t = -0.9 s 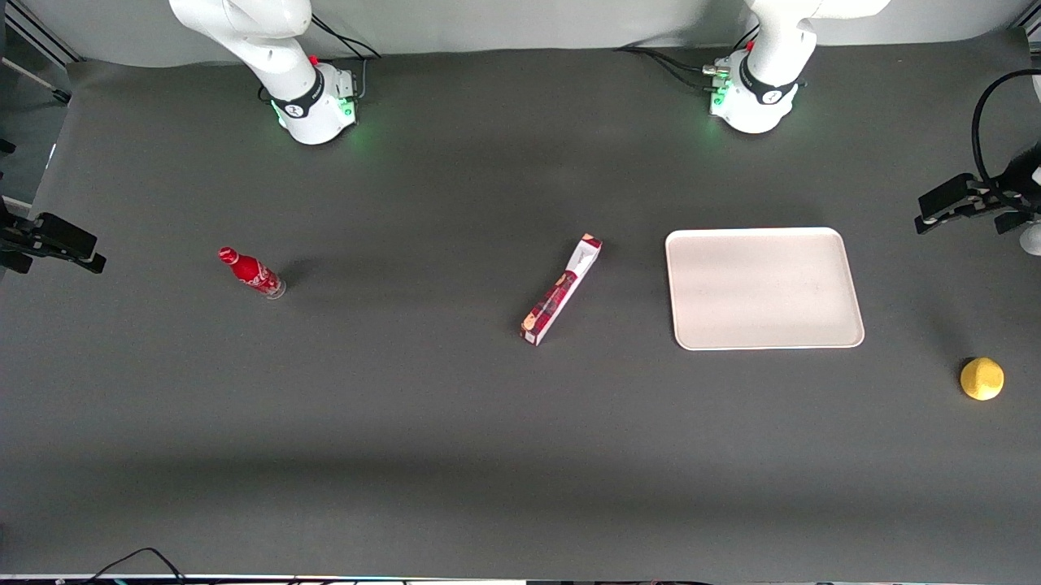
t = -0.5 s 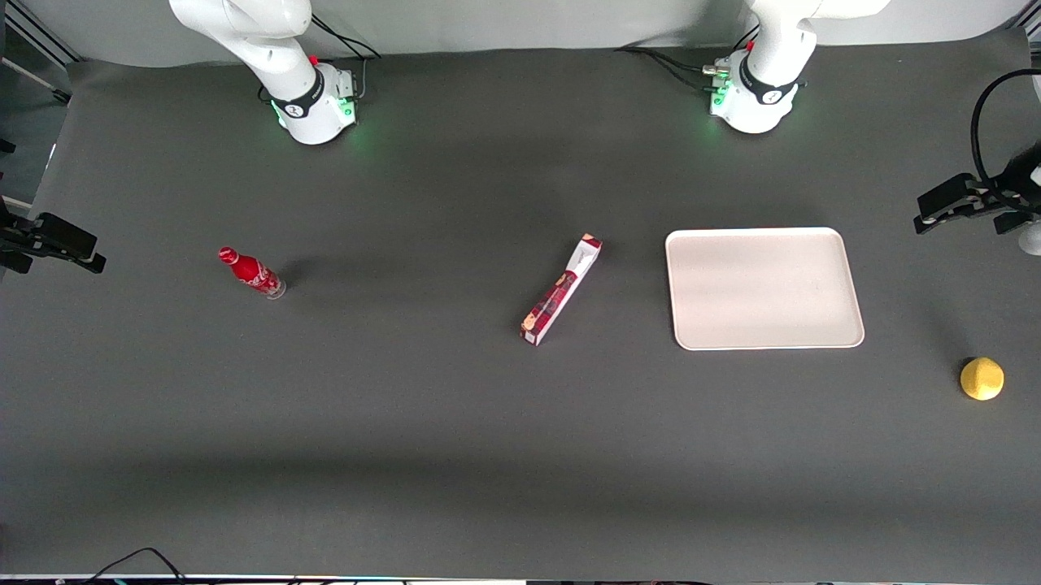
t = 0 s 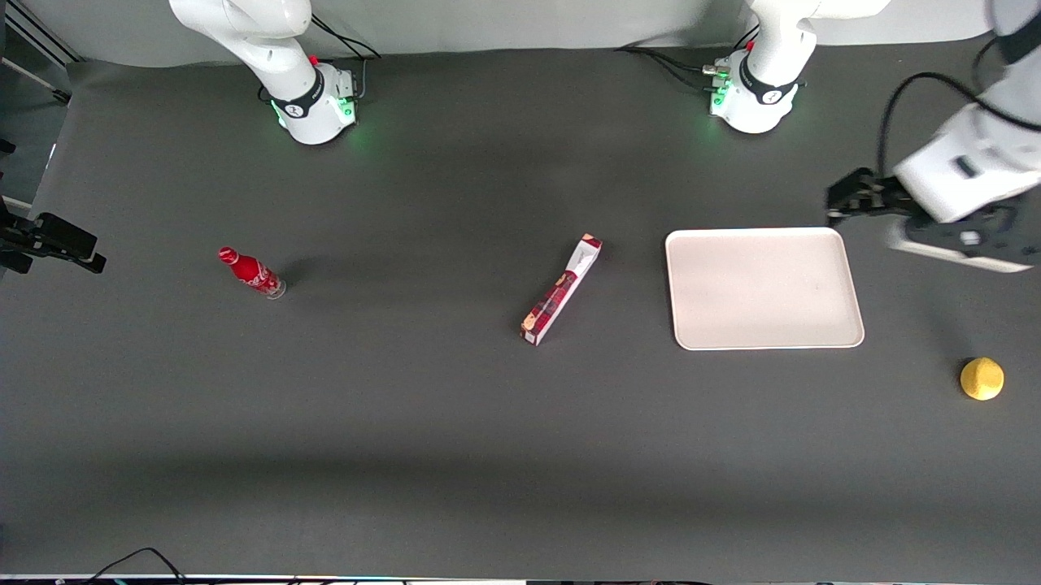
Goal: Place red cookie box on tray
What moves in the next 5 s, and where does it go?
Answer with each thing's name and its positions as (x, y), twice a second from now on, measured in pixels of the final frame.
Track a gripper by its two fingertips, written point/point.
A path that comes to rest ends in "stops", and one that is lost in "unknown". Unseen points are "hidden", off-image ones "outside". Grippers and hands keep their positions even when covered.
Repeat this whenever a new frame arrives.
red cookie box: (561, 289) (561, 289) (561, 289) (561, 289) (561, 289) (561, 289) (583, 295) (649, 312) (743, 329) (882, 328) (878, 313)
gripper: (833, 222)/(903, 236) (675, 234)/(730, 264) (596, 261)/(638, 291) (551, 259)/(589, 284) (543, 272)/(578, 295) (550, 282)/(571, 295) (557, 290)/(561, 293) (584, 309)/(588, 310) (739, 329)/(744, 329) (880, 327)/(885, 327) (866, 310)/(870, 310)

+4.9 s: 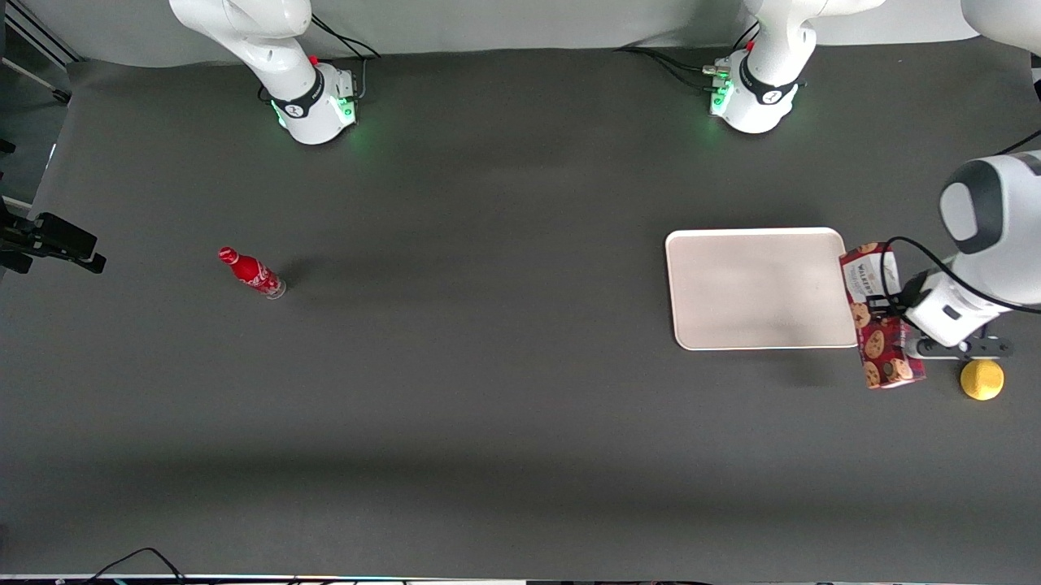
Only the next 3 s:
red cookie box: (882, 315) (863, 303) (844, 291) stops
gripper: (875, 315)/(879, 315) (838, 295)/(842, 295) (835, 288)/(839, 288) (833, 288)/(848, 287) (841, 294)/(888, 293) (890, 303)/(946, 302) (901, 274)/(969, 276)

